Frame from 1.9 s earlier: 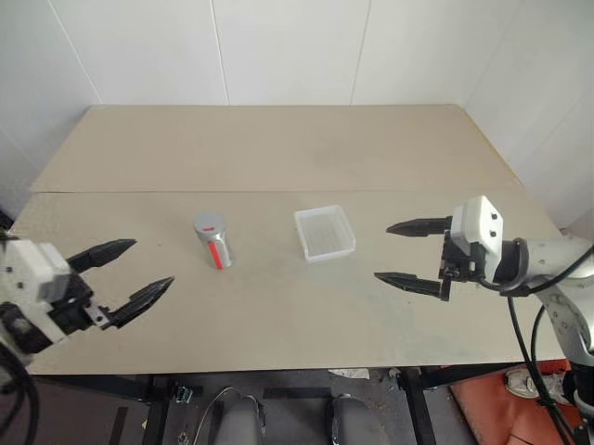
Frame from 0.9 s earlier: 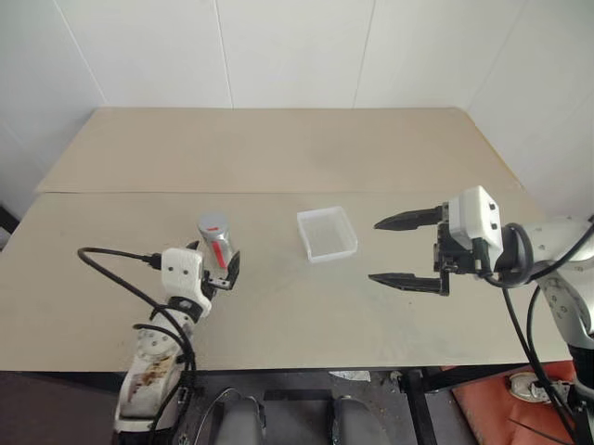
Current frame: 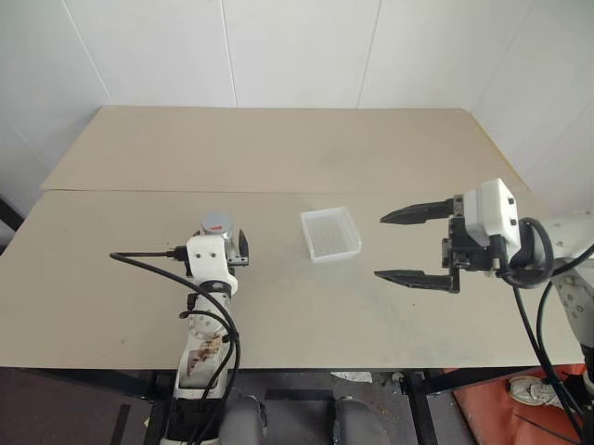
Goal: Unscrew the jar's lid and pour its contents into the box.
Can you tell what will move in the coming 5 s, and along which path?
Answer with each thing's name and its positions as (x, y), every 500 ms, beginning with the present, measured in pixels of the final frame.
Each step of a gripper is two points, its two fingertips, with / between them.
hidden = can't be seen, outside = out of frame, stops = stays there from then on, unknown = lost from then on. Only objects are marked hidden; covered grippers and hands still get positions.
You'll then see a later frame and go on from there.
silver jar with red stripe: (223, 245) (220, 232) (215, 219) (223, 220) (251, 224) (267, 226) (271, 235) (273, 246) (266, 244) (261, 237) (249, 235)
gray lid with red mark: (216, 224) (213, 209) (209, 193) (216, 189) (245, 193) (262, 195) (267, 206) (270, 218) (262, 215) (256, 207) (244, 204)
left gripper: (201, 231)/(241, 230) (207, 216)/(239, 219) (212, 200)/(234, 209) (228, 200)/(242, 216) (257, 204)/(267, 224) (273, 206)/(282, 228) (279, 215)/(286, 240) (281, 225)/(287, 253) (273, 224)/(279, 250) (265, 218)/(277, 240) (255, 215)/(265, 238)
right gripper: (380, 221)/(374, 273) (369, 214)/(361, 265) (356, 207)/(344, 257) (333, 197)/(317, 244) (289, 179)/(268, 220) (256, 174)/(235, 207) (251, 191)/(242, 226) (249, 196)/(250, 243) (247, 186)/(242, 236) (241, 168)/(219, 213) (243, 170)/(224, 215)

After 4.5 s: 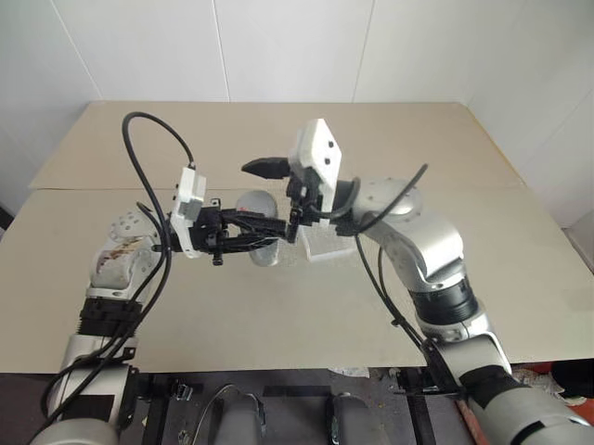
silver jar with red stripe: (261, 237) (249, 235) (238, 235) (239, 238) (251, 236) (251, 234) (241, 238) (245, 238) (255, 237) (253, 236) (249, 236)
gray lid with red mark: (256, 207) (244, 204) (232, 203) (232, 206) (244, 205) (244, 203) (234, 207) (239, 207) (249, 206) (248, 205) (244, 205)
left gripper: (265, 218)/(277, 240) (255, 215)/(265, 238) (245, 214)/(254, 237) (247, 217)/(255, 241) (259, 216)/(267, 239) (258, 215)/(266, 237) (249, 218)/(257, 241) (252, 218)/(261, 242) (261, 217)/(270, 241) (260, 217)/(268, 240) (257, 217)/(265, 240)
right gripper: (241, 168)/(219, 213) (243, 170)/(224, 215) (258, 170)/(241, 211) (283, 161)/(264, 201) (248, 164)/(228, 210) (234, 167)/(213, 210) (275, 161)/(254, 199) (270, 162)/(251, 204) (240, 168)/(222, 216) (229, 174)/(210, 217) (247, 179)/(231, 222)

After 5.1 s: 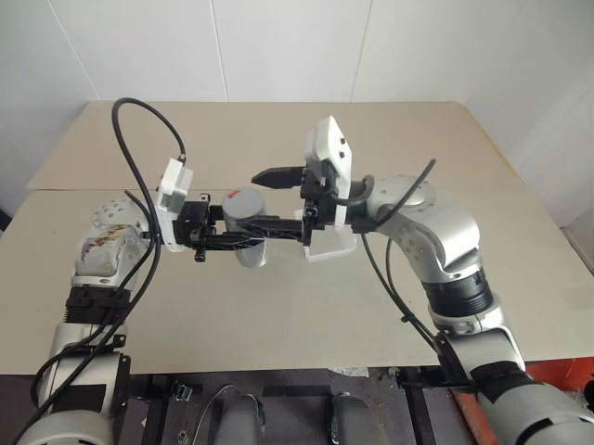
silver jar with red stripe: (248, 236) (248, 238) (249, 241) (249, 240) (250, 239) (251, 231) (252, 222) (260, 212) (292, 195) (325, 178) (303, 180)
gray lid with red mark: (243, 205) (242, 208) (243, 211) (244, 210) (244, 207) (300, 226) (357, 245) (392, 255) (395, 255) (398, 256) hidden
left gripper: (256, 217)/(265, 240) (255, 219)/(264, 243) (256, 222)/(265, 246) (257, 221)/(265, 245) (257, 220)/(265, 244) (257, 213)/(267, 235) (258, 205)/(269, 226) (266, 197)/(278, 216) (302, 188)/(311, 200) (337, 178)/(345, 185) (312, 175)/(321, 178)
right gripper: (251, 180)/(236, 222) (283, 179)/(267, 218) (272, 186)/(259, 232) (253, 186)/(239, 227) (234, 187)/(219, 219) (293, 208)/(277, 232) (352, 229)/(334, 245) (385, 240)/(366, 251) (379, 224)/(358, 240) (373, 208)/(350, 229) (370, 208)/(347, 233)

